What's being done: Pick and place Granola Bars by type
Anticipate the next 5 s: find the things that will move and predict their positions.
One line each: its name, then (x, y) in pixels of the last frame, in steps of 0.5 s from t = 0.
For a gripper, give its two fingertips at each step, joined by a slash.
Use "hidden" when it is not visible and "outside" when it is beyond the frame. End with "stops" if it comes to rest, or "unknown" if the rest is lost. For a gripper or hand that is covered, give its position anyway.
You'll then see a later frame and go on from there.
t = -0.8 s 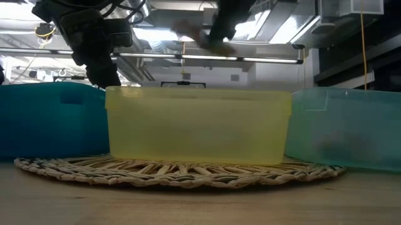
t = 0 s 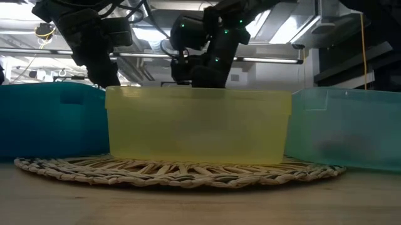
robot's left gripper: (122, 96)/(119, 88) (123, 96)/(119, 88) (122, 96)/(119, 88) (123, 96)/(119, 88) (122, 96)/(119, 88) (124, 96)/(121, 87) (125, 96)/(125, 89) (126, 96)/(129, 90) (126, 97)/(129, 89) (124, 98)/(128, 91) (137, 87)/(138, 78)
robot's right gripper: (192, 130)/(194, 131) (201, 135)/(202, 135) (196, 133)/(197, 134) (198, 134)/(202, 135) (218, 110)/(220, 112) (246, 9)/(248, 17) outside outside (326, 8)/(319, 20) (326, 52)/(314, 64) (333, 54)/(318, 63)

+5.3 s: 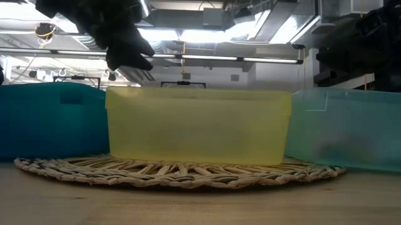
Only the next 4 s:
robot's left gripper: (152, 68)/(152, 57) outside outside (104, 37)/(98, 23) (111, 60)/(104, 51) stops

